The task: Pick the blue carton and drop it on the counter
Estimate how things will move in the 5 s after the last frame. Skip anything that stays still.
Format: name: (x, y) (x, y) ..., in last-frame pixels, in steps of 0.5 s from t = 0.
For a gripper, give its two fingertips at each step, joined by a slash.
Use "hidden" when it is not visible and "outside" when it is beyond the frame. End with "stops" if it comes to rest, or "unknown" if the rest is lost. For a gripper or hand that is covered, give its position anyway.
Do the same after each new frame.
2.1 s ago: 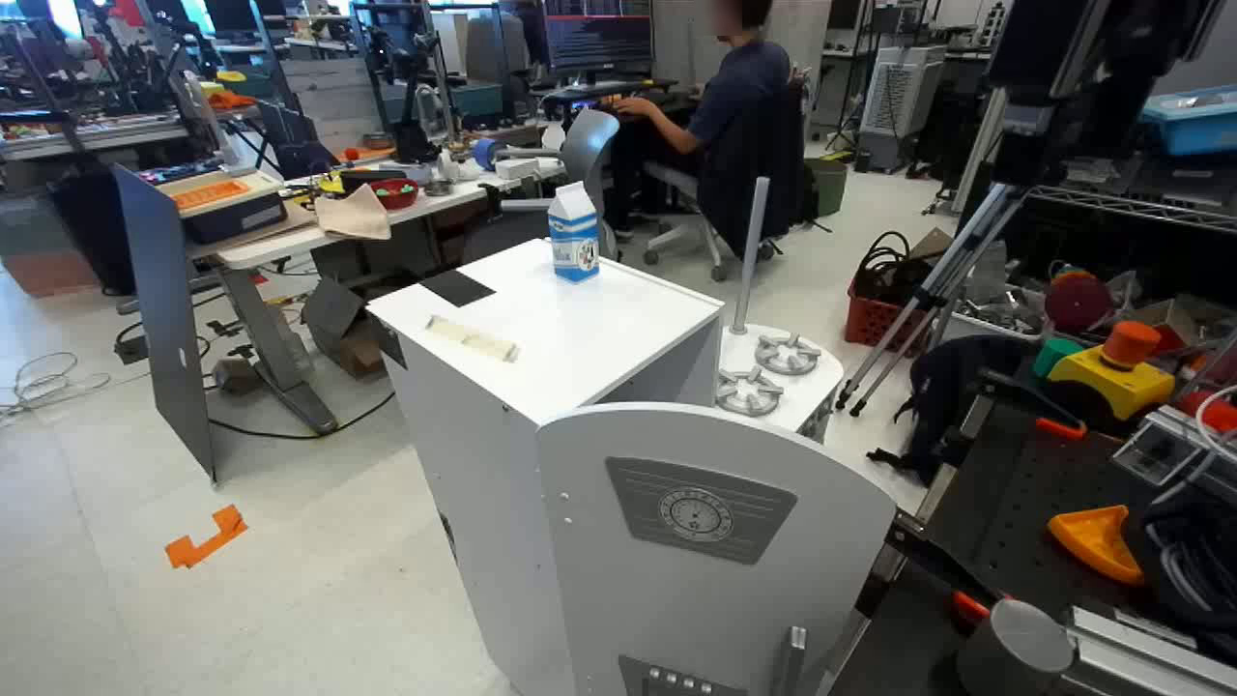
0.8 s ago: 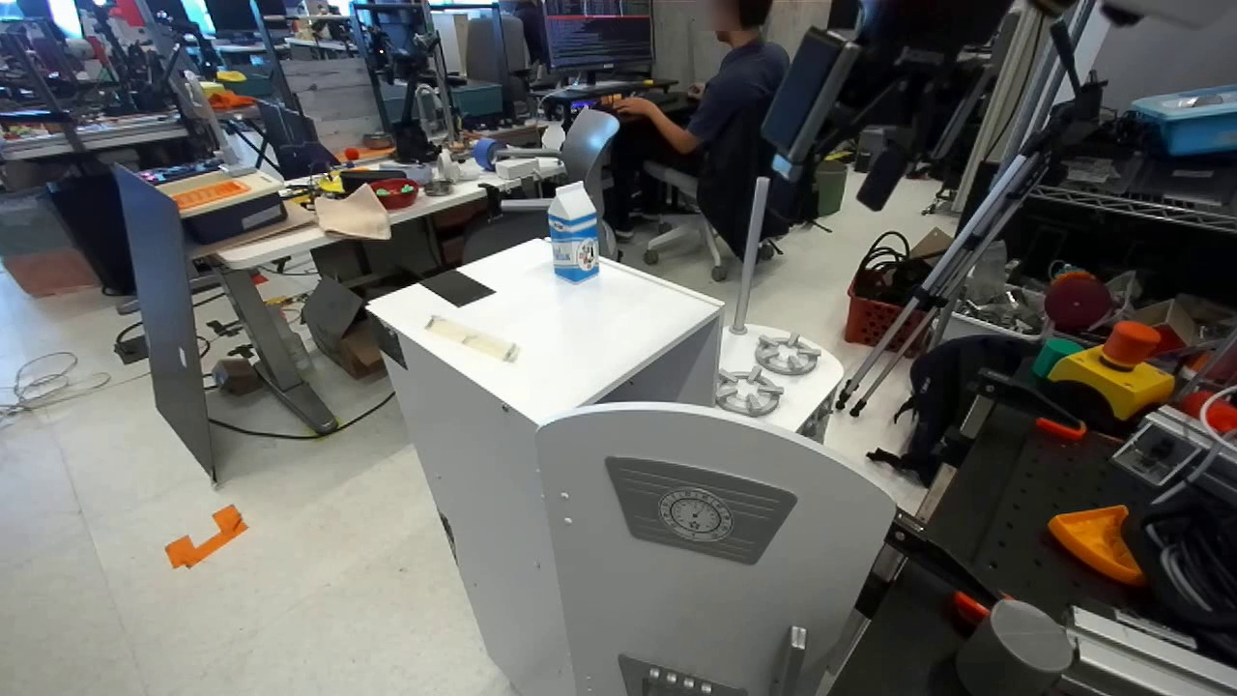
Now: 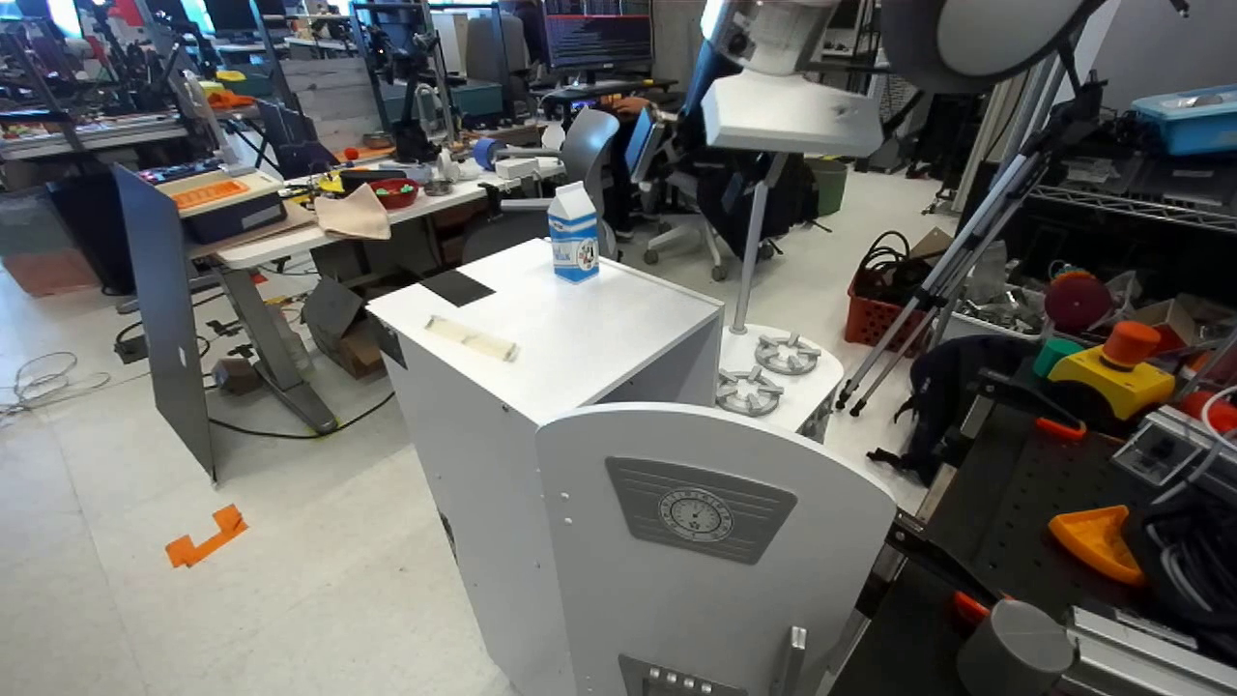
blue and white milk carton: (574, 232) (574, 232) (574, 232) (574, 232) (577, 232) (587, 217) (668, 192) (742, 225) (770, 272) (787, 293) (800, 303)
gripper: (722, 206)/(647, 206) (636, 268)/(554, 270) (623, 233)/(545, 236) (622, 232)/(548, 236) (599, 240)/(554, 244) (601, 225)/(565, 226) (678, 185)/(645, 181) (761, 237)/(732, 230) (781, 292)/(757, 285) (811, 314)/(792, 307) (814, 316)/(802, 304)

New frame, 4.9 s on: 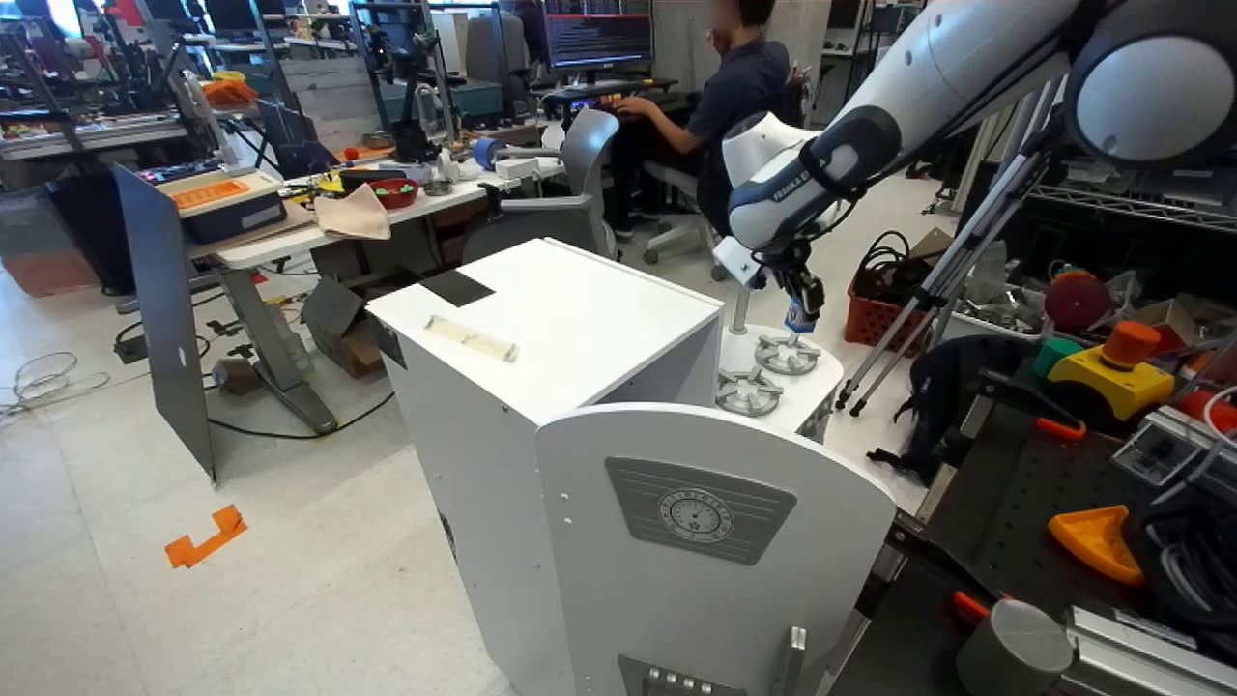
blue and white milk carton: (800, 304) (798, 302) (786, 327) (762, 331) (759, 334) (756, 336) (746, 360) hidden hidden hidden hidden
gripper: (815, 317)/(802, 306) (811, 310)/(803, 296) (801, 341)/(794, 328) (762, 348)/(756, 336) (767, 352)/(761, 340) (764, 354)/(758, 342) (758, 349)/(752, 335) (760, 349)/(748, 325) stops

